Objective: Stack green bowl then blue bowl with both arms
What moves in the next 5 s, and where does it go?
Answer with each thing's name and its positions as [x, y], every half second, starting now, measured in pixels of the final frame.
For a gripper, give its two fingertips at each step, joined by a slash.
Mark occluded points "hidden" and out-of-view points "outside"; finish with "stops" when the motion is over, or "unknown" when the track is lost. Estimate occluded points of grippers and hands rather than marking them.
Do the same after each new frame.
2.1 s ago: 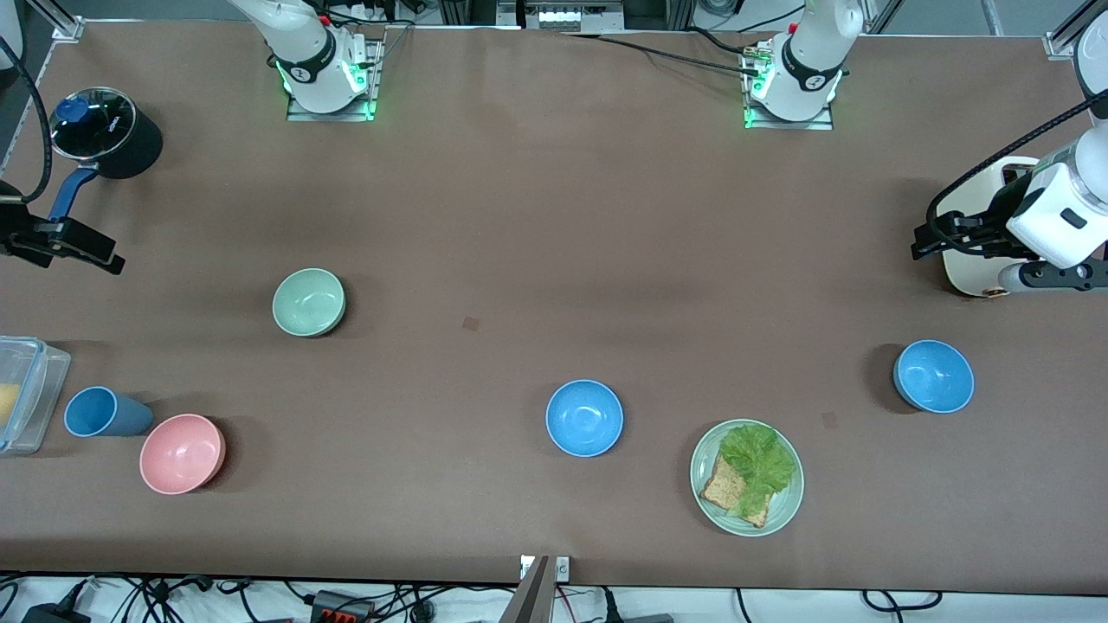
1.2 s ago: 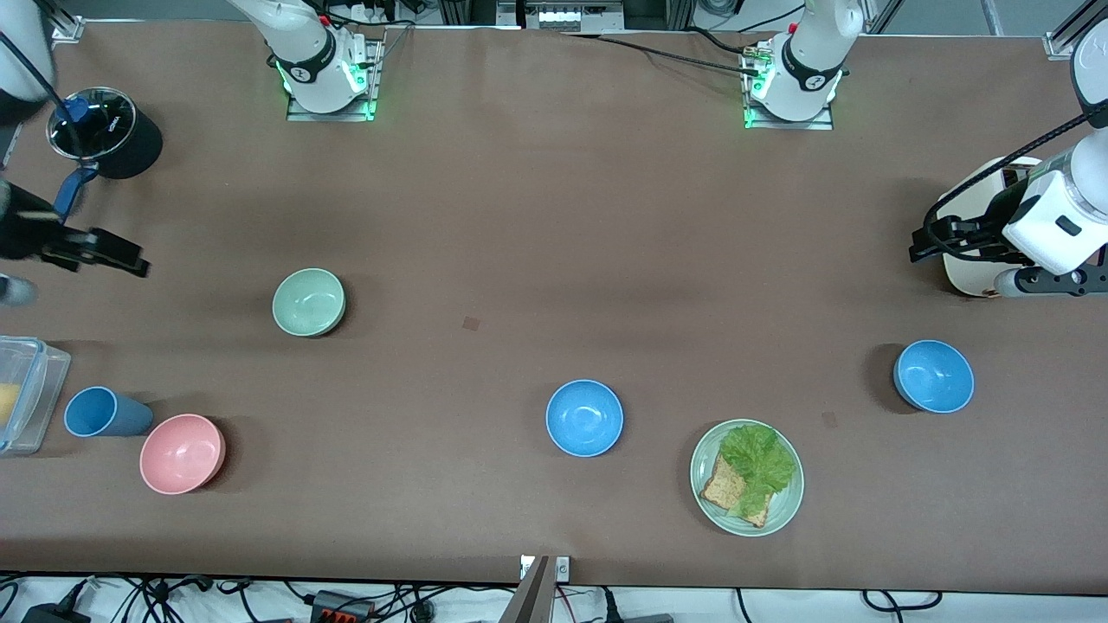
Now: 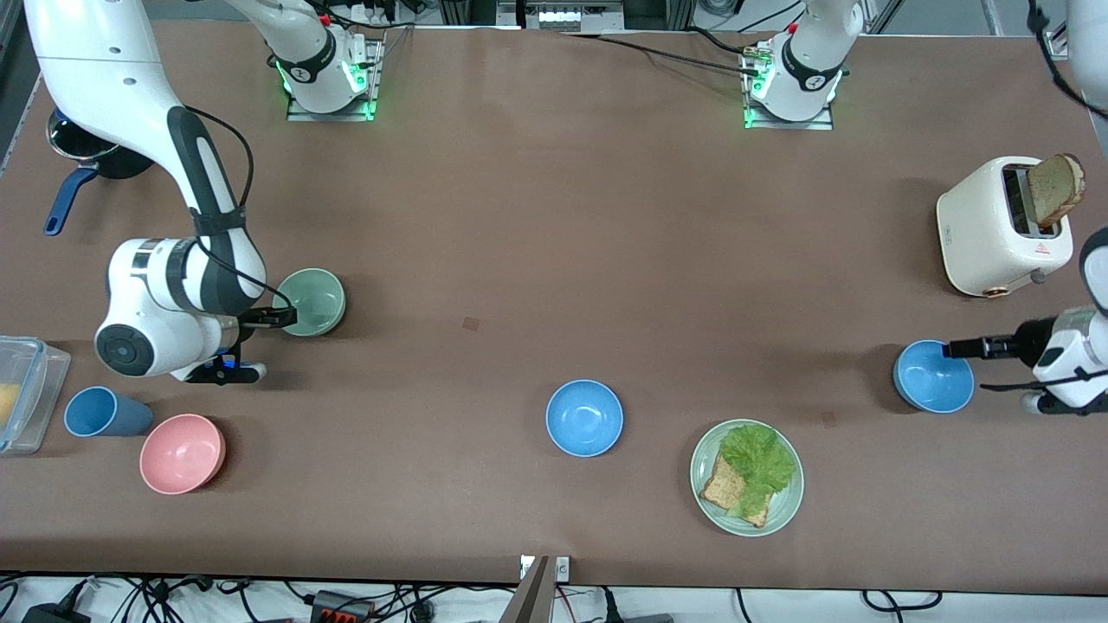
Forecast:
green bowl: [308, 303] [311, 305] [381, 302] [467, 288] [529, 268] [564, 256] [563, 256] [563, 256] [563, 256] [563, 256] hidden
blue bowl: [933, 376] [933, 376] [933, 376] [929, 374] [920, 372] [900, 363] [864, 347] [776, 327] [652, 306] [598, 287] [574, 265]
robot's left gripper: [946, 351]/[994, 349] [951, 371]/[998, 374] [948, 376]/[993, 380] [950, 377]/[971, 380] [958, 381]/[960, 381] [949, 374]/[950, 374] [935, 354]/[936, 355] [810, 326]/[811, 326] [676, 297]/[678, 297] [622, 270]/[624, 270] [599, 248]/[601, 247]
robot's right gripper: [246, 310]/[289, 311] [273, 305]/[282, 305] [332, 309]/[334, 309] [460, 279]/[462, 279] [517, 263]/[520, 263] [528, 252]/[535, 252] [488, 276]/[531, 279] [386, 307]/[440, 318] [249, 337]/[309, 348] [96, 326]/[163, 333] [25, 289]/[97, 294]

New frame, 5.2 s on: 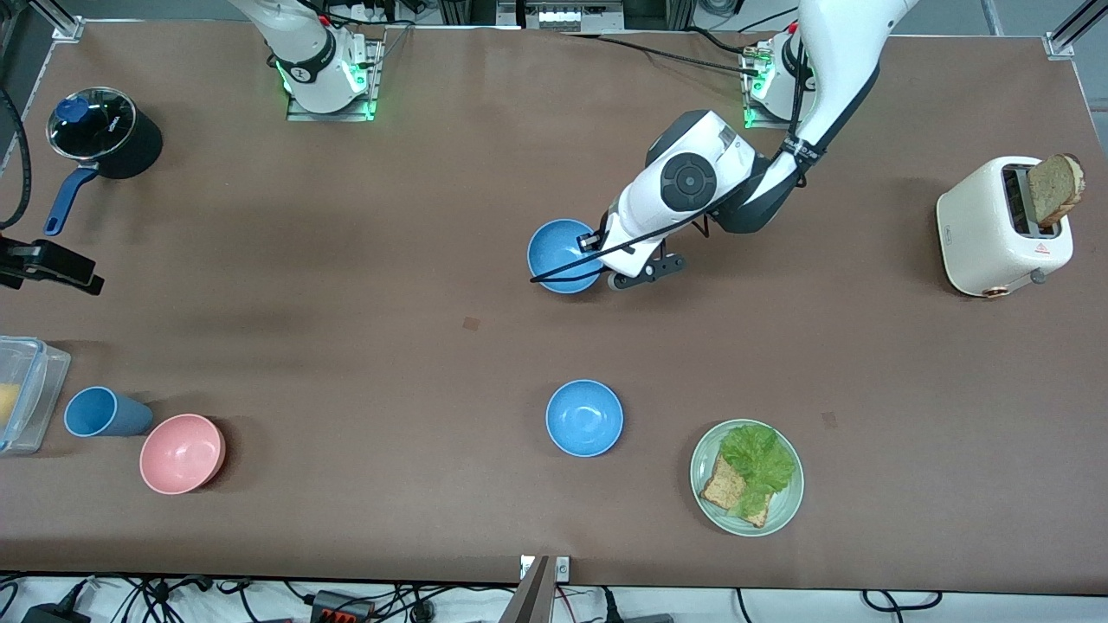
robot's left gripper: [597, 245]/[598, 244] [593, 238]/[595, 238] [595, 241]/[598, 240] [602, 254]/[621, 248] [643, 274]/[664, 269] [716, 302]/[740, 303] [774, 316]/[824, 325] [847, 319]/[906, 333] [921, 293]/[987, 303] [917, 282]/[984, 284] [916, 273]/[982, 273]
robot's right gripper: [25, 281]/[97, 287] [38, 265]/[109, 270] [51, 246]/[120, 251] [52, 246]/[121, 251] [56, 243]/[125, 248] stops

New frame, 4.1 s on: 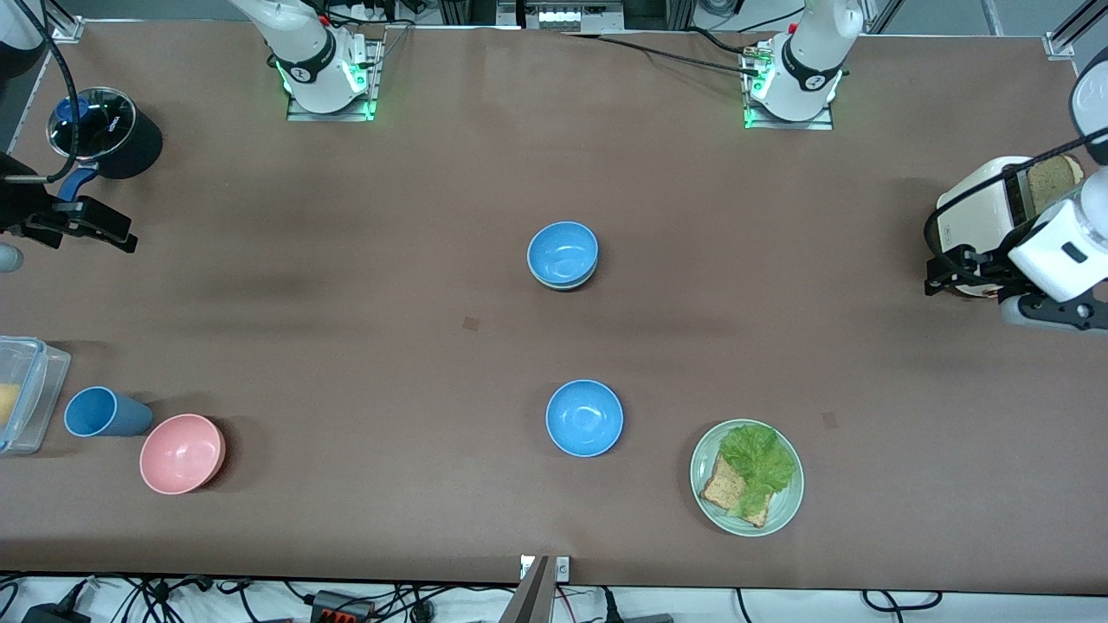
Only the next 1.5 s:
robot's left gripper: [928, 290]/[995, 298] [915, 281]/[982, 282] [916, 273]/[982, 273] [915, 272]/[982, 272]

